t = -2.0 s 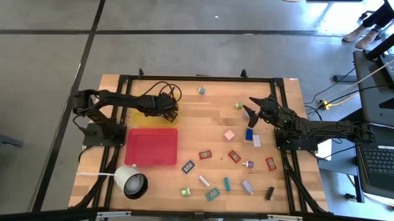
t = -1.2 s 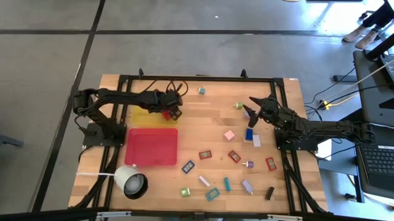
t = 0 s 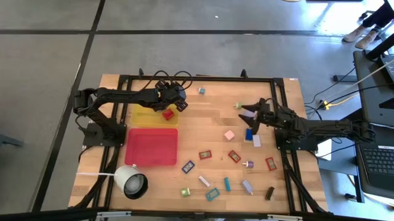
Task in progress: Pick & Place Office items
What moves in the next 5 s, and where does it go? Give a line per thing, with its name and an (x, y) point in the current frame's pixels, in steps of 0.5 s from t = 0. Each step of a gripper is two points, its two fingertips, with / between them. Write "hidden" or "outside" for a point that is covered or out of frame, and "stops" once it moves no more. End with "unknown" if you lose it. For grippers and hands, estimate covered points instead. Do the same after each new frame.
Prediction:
pink block: (229, 135) (229, 135) (229, 135) (229, 135) (227, 130) (221, 120) (213, 108) (208, 101) (206, 99) (206, 98) hidden
robot's left gripper: (174, 87)/(181, 94) (175, 89)/(182, 96) (179, 96)/(186, 103) (180, 96)/(186, 104) (179, 96)/(186, 103) (190, 98)/(196, 106) (202, 97)/(206, 105) (202, 94)/(207, 102) (204, 96)/(208, 101) (205, 97)/(207, 100) (183, 88)/(187, 90)
robot's right gripper: (239, 115)/(241, 107) (232, 133)/(231, 124) (230, 136)/(229, 127) (229, 140)/(228, 131) (225, 138)/(225, 131) (212, 115)/(213, 108) (205, 105)/(206, 97) (203, 104)/(204, 96) (203, 103)/(203, 96) (203, 103)/(205, 93) (210, 102)/(214, 89)

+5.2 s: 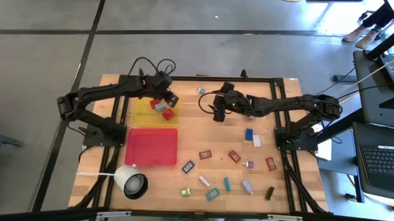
robot's left gripper: (169, 94)/(173, 96) (145, 105)/(150, 107) (140, 109)/(145, 111) (144, 110)/(148, 113) (144, 110)/(149, 113) (148, 102)/(154, 106) (158, 90)/(164, 94) stops
robot's right gripper: (209, 105)/(212, 92) (208, 106)/(211, 94) (207, 106)/(212, 94) (209, 107)/(213, 95) (209, 107)/(213, 95) (209, 98)/(215, 87) (204, 94)/(209, 85) (199, 93)/(204, 84) (200, 93)/(203, 84) (202, 94)/(204, 85) (201, 94)/(202, 89)

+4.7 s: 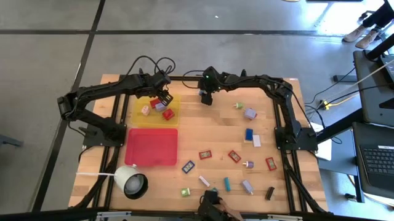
blue and white cylinder: (201, 91) (201, 91) hidden hidden hidden (203, 99) (201, 99) (198, 99) (197, 100) (198, 100) (184, 99)
robot's left gripper: (159, 87)/(165, 93) (159, 88)/(165, 93) (161, 88)/(167, 93) (179, 90)/(184, 95) (183, 93)/(188, 99) (193, 94)/(198, 100) (194, 95)/(199, 99) (196, 97)/(201, 102) (198, 99)/(200, 102) (197, 99)/(200, 102) (182, 99)/(185, 101)
robot's right gripper: (201, 94)/(202, 86) (201, 94)/(202, 90) (200, 91)/(201, 87) (195, 93)/(195, 89) (197, 98)/(197, 93) (202, 98)/(202, 93) (200, 101)/(201, 96) (198, 103)/(198, 98) (197, 102)/(198, 97) (198, 105)/(198, 97) (211, 106)/(213, 97)

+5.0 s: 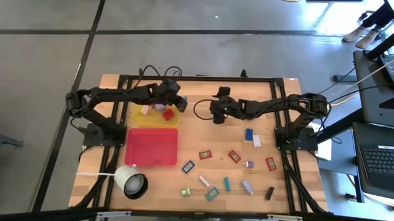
blue and white cylinder: (184, 99) hidden hidden hidden hidden hidden (154, 117) stops
robot's left gripper: (182, 99)/(185, 101) (161, 111)/(165, 114) (153, 113)/(157, 116) (152, 115)/(156, 119) (150, 114)/(156, 119) (155, 102)/(161, 107) (157, 97)/(162, 102) (156, 95)/(161, 100) (157, 94)/(162, 99) stops
robot's right gripper: (211, 106)/(213, 97) (215, 112)/(217, 102) (214, 112)/(217, 102) (214, 112)/(217, 102) (214, 112)/(217, 102) (229, 107)/(231, 97) (237, 106)/(239, 98) (241, 98)/(245, 91) (247, 113)/(252, 108) (247, 115)/(254, 106) (247, 118)/(254, 109)

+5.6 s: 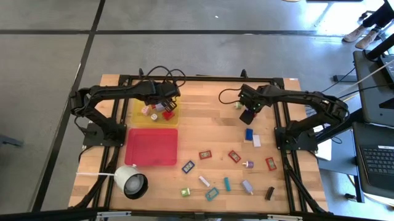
lavender block: hidden (228, 96) (216, 88) (212, 88) (209, 86) (206, 85) (204, 83) (204, 84) (198, 85) (174, 91) hidden
robot's left gripper: (162, 92)/(167, 97) (191, 96)/(194, 101) (199, 87)/(202, 93) (203, 82)/(209, 90) (205, 84)/(211, 90) (205, 83)/(210, 87) (204, 85)/(208, 88) (205, 86)/(207, 88) (199, 82)/(201, 85) (163, 97)/(167, 99) (147, 107)/(151, 109)
robot's right gripper: (247, 115)/(251, 110) (225, 99)/(229, 92) (215, 92)/(217, 84) (211, 90)/(213, 82) (208, 91)/(209, 84) (208, 91)/(210, 83) (204, 86)/(205, 79) (202, 88)/(205, 79) (213, 91)/(215, 81) (223, 103)/(226, 94) (230, 108)/(233, 99)

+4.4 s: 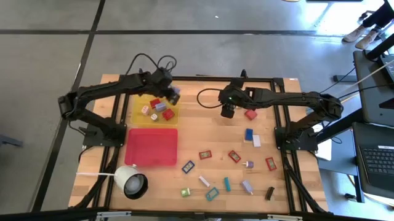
lavender block: (174, 91) hidden hidden (146, 115) stops
green and white cylinder: (238, 106) hidden hidden hidden hidden hidden hidden hidden hidden (206, 94) hidden
robot's left gripper: (172, 92)/(175, 95) (148, 106)/(152, 108) (147, 108)/(151, 111) (147, 103)/(153, 108) (152, 97)/(158, 102) (152, 95)/(158, 100) (160, 93)/(165, 98) (186, 88)/(191, 93) (195, 89)/(202, 95) (205, 93)/(211, 96) (206, 93)/(212, 96)
robot's right gripper: (222, 101)/(225, 91) (230, 107)/(233, 98) (235, 108)/(239, 100) (234, 105)/(239, 97) (237, 108)/(239, 99) (240, 110)/(241, 102) (236, 105)/(237, 101) (212, 101)/(213, 96) (203, 100)/(203, 95) (205, 95)/(207, 89) (205, 96)/(206, 91)

